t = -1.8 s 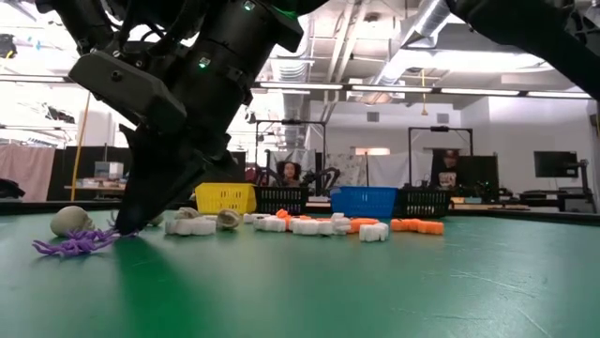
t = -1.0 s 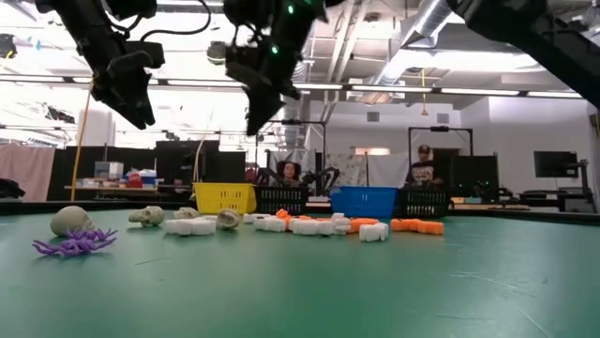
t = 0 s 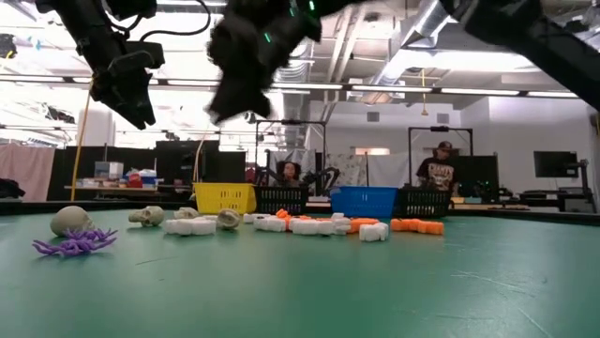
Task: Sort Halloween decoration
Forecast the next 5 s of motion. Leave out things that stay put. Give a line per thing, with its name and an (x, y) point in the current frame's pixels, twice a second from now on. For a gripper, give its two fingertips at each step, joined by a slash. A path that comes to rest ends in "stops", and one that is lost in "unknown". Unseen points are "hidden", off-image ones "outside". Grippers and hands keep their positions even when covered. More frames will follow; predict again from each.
purple toy spider: (91, 238) (91, 238) (91, 238) (99, 238) (145, 192) (214, 132) (272, 142) (272, 180) hidden hidden hidden
robot's right gripper: (209, 109)/(217, 121) (107, 16)/(122, 35) (31, 165)/(68, 171) (100, 252)/(128, 247) (117, 249)/(121, 249) (225, 119)/(227, 119) (271, 143)/(275, 144) (262, 159)/(275, 163) (172, 89)/(187, 109) (34, 146)/(75, 167) (1, 181)/(61, 197)

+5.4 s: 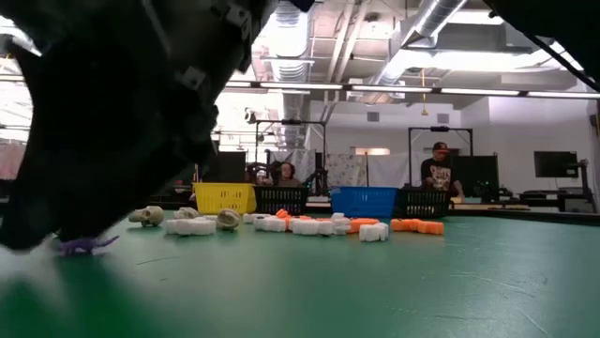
purple toy spider: (80, 245) (100, 222) (120, 199) (202, 127) (264, 113) (279, 133) hidden hidden hidden hidden hidden
robot's left gripper: (147, 132)/(154, 127) (147, 132)/(154, 127) (147, 132)/(154, 127) (147, 132)/(154, 127) (147, 132)/(154, 127) (153, 129)/(163, 122) (163, 124)/(175, 115) (168, 121)/(182, 110) (207, 84)/(217, 65) (221, 41)/(226, 16) (202, 16)/outside
robot's right gripper: (13, 225)/(73, 229) (38, 264)/(83, 260) (85, 239)/(85, 239) (208, 115)/(208, 115) (260, 112)/(260, 112) (284, 137)/(286, 137) (283, 134)/(286, 137) (275, 129)/(280, 131) (335, 66)/(336, 76) (413, 9)/(413, 20) (396, 47)/(396, 61)

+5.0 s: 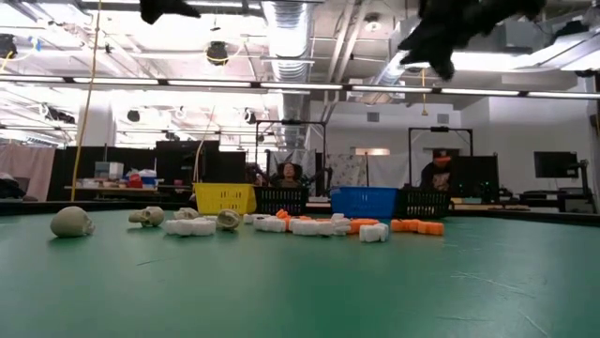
robot's left gripper: (202, 16)/outside (184, 63)/(187, 40) (160, 156)/(162, 139) (160, 148)/(161, 126) (194, 100)/(194, 78) (197, 121)/(198, 97) (195, 144)/(195, 121) (206, 139)/(208, 112) (205, 103)/(207, 80) (187, 78)/(191, 54) (177, 77)/(181, 53)
robot's right gripper: (396, 47)/(396, 61) (361, 71)/(362, 87) (338, 72)/(340, 87) (336, 75)/(338, 89) (329, 103)/(333, 115) (324, 107)/(328, 120) (338, 133)/(343, 144) (341, 139)/(346, 148) (327, 113)/(330, 124) (290, 142)/(293, 150) (253, 186)/(258, 188)

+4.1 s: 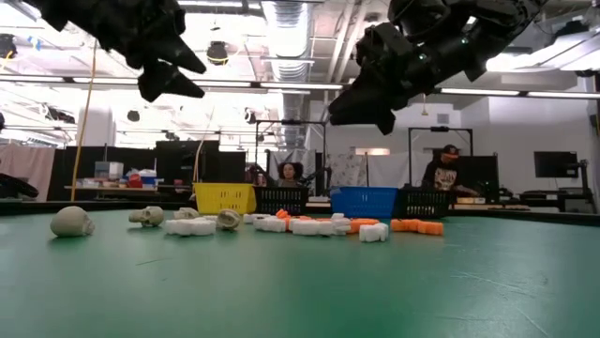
small toy skull: (147, 217) (147, 217) (147, 217) (147, 217) (147, 217) (149, 217) (152, 217) (208, 155) (333, 166) (443, 206) (506, 216)
robot's left gripper: (203, 94)/(205, 69) (183, 81)/(188, 58) (173, 78)/(178, 54) (162, 83)/(167, 59) (152, 82)/(154, 57) (139, 80)/(139, 55) (137, 84)/(139, 61) (138, 83)/(139, 61) (138, 85)/(141, 64) (136, 89)/(140, 71) (136, 89)/(142, 72)
robot's right gripper: (326, 112)/(328, 123) (278, 145)/(281, 152) (255, 195)/(260, 197) (197, 160)/(199, 161) (124, 171)/(137, 176) (135, 221)/(149, 220) (150, 228)/(156, 227) (172, 143)/(177, 146) (309, 130)/(310, 131) (397, 151)/(398, 151) (477, 182)/(483, 182)

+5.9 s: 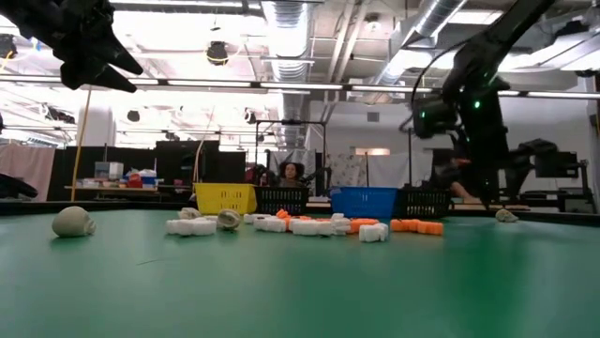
small toy skull: (506, 216) (504, 216) (496, 214) (443, 196) hidden hidden hidden hidden hidden hidden hidden
small toy skull: (187, 216) (187, 216) (187, 216) (187, 216) (187, 216) (187, 216) (187, 216) (185, 216) (182, 216) (178, 216) (168, 216)
blue plastic basket: (364, 202) (364, 202) (364, 202) (352, 202) (347, 202) stops
black plastic basket: (423, 203) (423, 203) (423, 203) (411, 203) stops
robot's right gripper: (491, 207)/(517, 200) (503, 233)/(522, 226) (501, 222)/(511, 220) (450, 188)/(459, 189) (408, 182)/(418, 185) (347, 148)/(362, 160) (240, 110)/(249, 128) (162, 156)/(177, 168) (179, 222)/(194, 224) (188, 227)/(194, 228) (192, 217)/(193, 217)

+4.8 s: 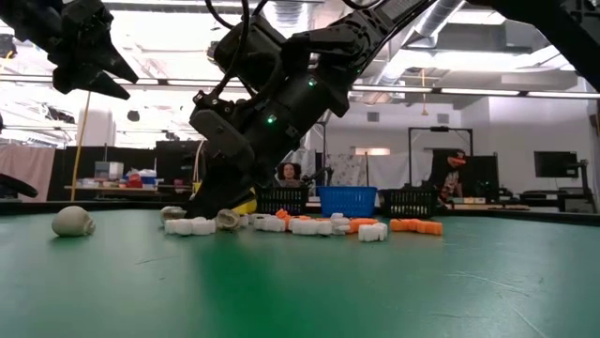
small toy skull: (174, 216) (158, 217) (156, 217) (156, 217) (156, 217) (156, 217) (209, 167) (341, 123) (395, 146) hidden hidden
robot's right gripper: (190, 226)/(192, 227) (170, 169)/(177, 174) (131, 163)/(155, 173) (136, 213)/(162, 217) (142, 227)/(161, 229) (146, 225)/(157, 229) (189, 161)/(198, 166) (335, 119)/(339, 119) (390, 146)/(394, 145) (395, 160)/(405, 159) (263, 73)/(272, 90)

